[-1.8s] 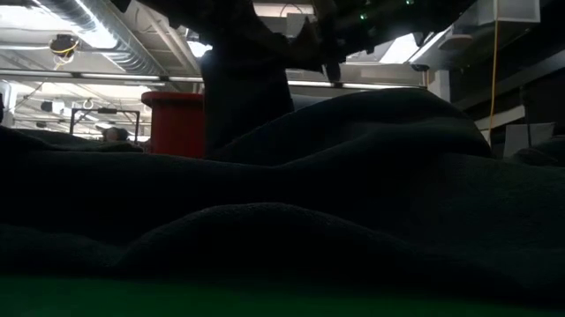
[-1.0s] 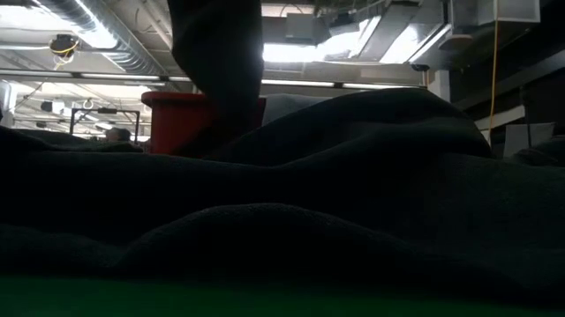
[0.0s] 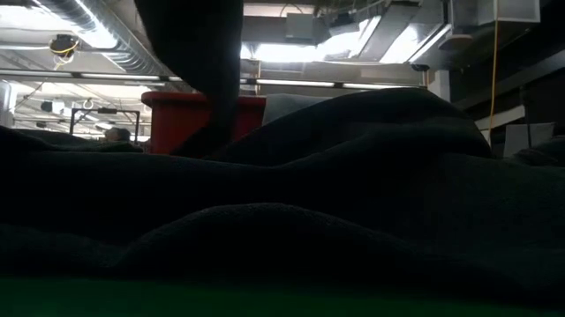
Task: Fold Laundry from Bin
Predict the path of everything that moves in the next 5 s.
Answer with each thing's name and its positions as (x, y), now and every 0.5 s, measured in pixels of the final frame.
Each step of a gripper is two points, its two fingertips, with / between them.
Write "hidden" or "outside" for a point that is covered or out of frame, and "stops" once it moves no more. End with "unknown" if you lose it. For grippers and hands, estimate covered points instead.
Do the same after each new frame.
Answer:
left gripper: outside outside outside outside outside outside (188, 74)/(197, 73) (165, 152)/(175, 150) (127, 145)/(138, 144) (107, 92)/(117, 90) (137, 30)/(146, 27)
right gripper: outside outside outside outside outside outside outside outside (266, 28)/(273, 33) (270, 37)/(277, 43) (277, 33)/(284, 40)

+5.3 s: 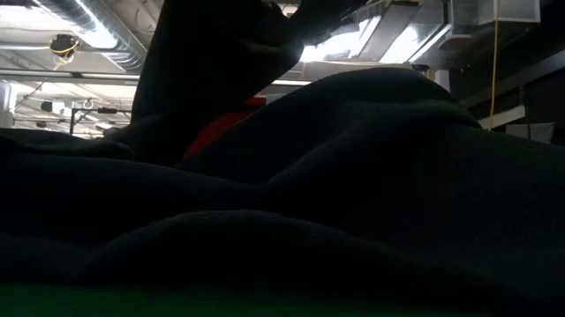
dark green fleece garment: (288, 188) (290, 192) (293, 196) (296, 200) (296, 200) (296, 200) (296, 200) (295, 202) (295, 202) (295, 203) (298, 208)
left gripper: (170, 4)/(179, 1) (158, 37)/(189, 18) (123, 100)/(143, 89) (97, 145)/(107, 142) (108, 123)/(115, 119) (114, 122)/(122, 117) (117, 151)/(125, 147) (117, 154)/(125, 151) (116, 154)/(124, 151) (104, 159)/(113, 156) (67, 172)/(77, 169)
right gripper: (284, 31)/(291, 38) (297, 53)/(309, 58) (330, 80)/(346, 84) (358, 100)/(375, 103) (359, 93)/(376, 97) (354, 91)/(370, 96) (335, 96)/(348, 103) (326, 107)/(337, 112) (334, 102)/(343, 107) (350, 101)/(359, 106) (393, 110)/(403, 114)

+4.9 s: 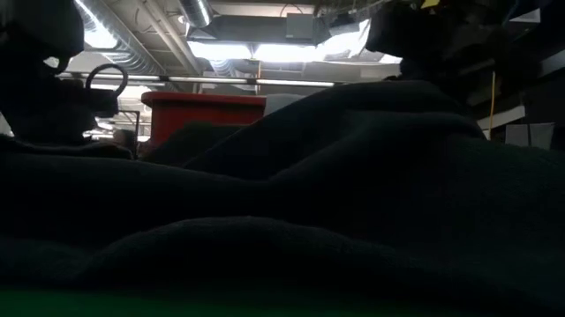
left gripper: (62, 178)/(72, 175) (88, 148)/(97, 144) (147, 107)/(154, 103) (135, 164)/(147, 157) (136, 183)/(151, 179) (132, 193)/(147, 188) stops
right gripper: (393, 110)/(403, 114) (395, 108)/(406, 114) (365, 89)/(384, 95) (348, 127)/(371, 131) (354, 160)/(378, 164) (349, 169)/(372, 173) (343, 169)/(364, 173) (350, 170)/(368, 173) (355, 171)/(369, 173) (360, 172)/(370, 174) (367, 172)/(376, 174)

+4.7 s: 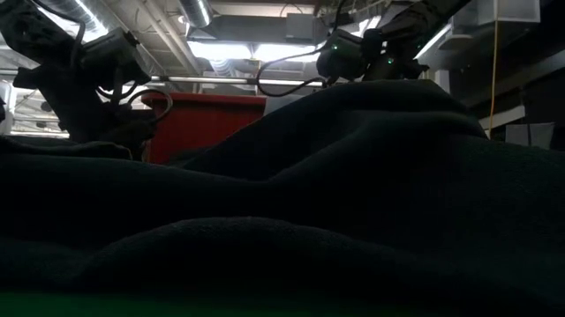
left gripper: (134, 193)/(147, 188) (135, 194)/(147, 190) (135, 195)/(147, 192) (145, 182)/(160, 179) (159, 188)/(173, 184) (168, 194)/(178, 190) (171, 196)/(180, 193) (172, 187)/(181, 183) (178, 163)/(187, 159) (156, 164)/(167, 159) (122, 183)/(135, 179)
right gripper: (362, 173)/(371, 174) (371, 172)/(380, 173) (380, 171)/(388, 173) (380, 171)/(389, 173) (380, 171)/(389, 173) (382, 172)/(390, 174) (382, 173)/(391, 174) (380, 172)/(393, 174) (374, 160)/(394, 163) (367, 134)/(392, 138) (363, 166)/(391, 170)

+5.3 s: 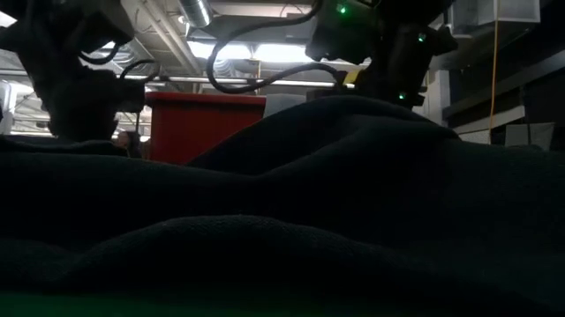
left gripper: (102, 194)/(116, 190) (97, 204)/(111, 201) (132, 167)/(144, 162) (94, 108)/(123, 101) (51, 70)/(102, 63) (0, 73)/(24, 72) outside outside outside outside outside
right gripper: (360, 194)/(390, 197) (360, 193)/(390, 196) (340, 141)/(371, 145) (335, 101)/(366, 105) (346, 68)/(382, 70) (353, 63)/(392, 65) (352, 63)/(390, 65) outside (84, 94)/(95, 122) (97, 136)/(119, 162) (96, 170)/(127, 182)

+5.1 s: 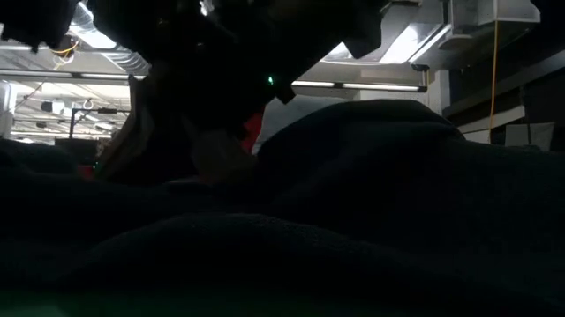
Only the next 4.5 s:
dark green fleece garment: (298, 217) (292, 213) (286, 210) (285, 210) (285, 211) (285, 212) (285, 212) (285, 211) (288, 210) (293, 215)
left gripper: outside outside outside (100, 51)/(71, 68) (113, 55)/(89, 82) (116, 58)/(90, 95) (115, 63)/(92, 97) (99, 68)/(92, 79) (69, 41)/(64, 48) outside
right gripper: (95, 176)/(128, 187) (85, 105)/(108, 116) (74, 33)/(88, 46) (98, 53)/(107, 63) (103, 62)/(111, 71) (109, 55)/(116, 64) (111, 59)/(118, 69) (104, 62)/(112, 70) (84, 26)/(95, 38) (230, 61)/(253, 60)

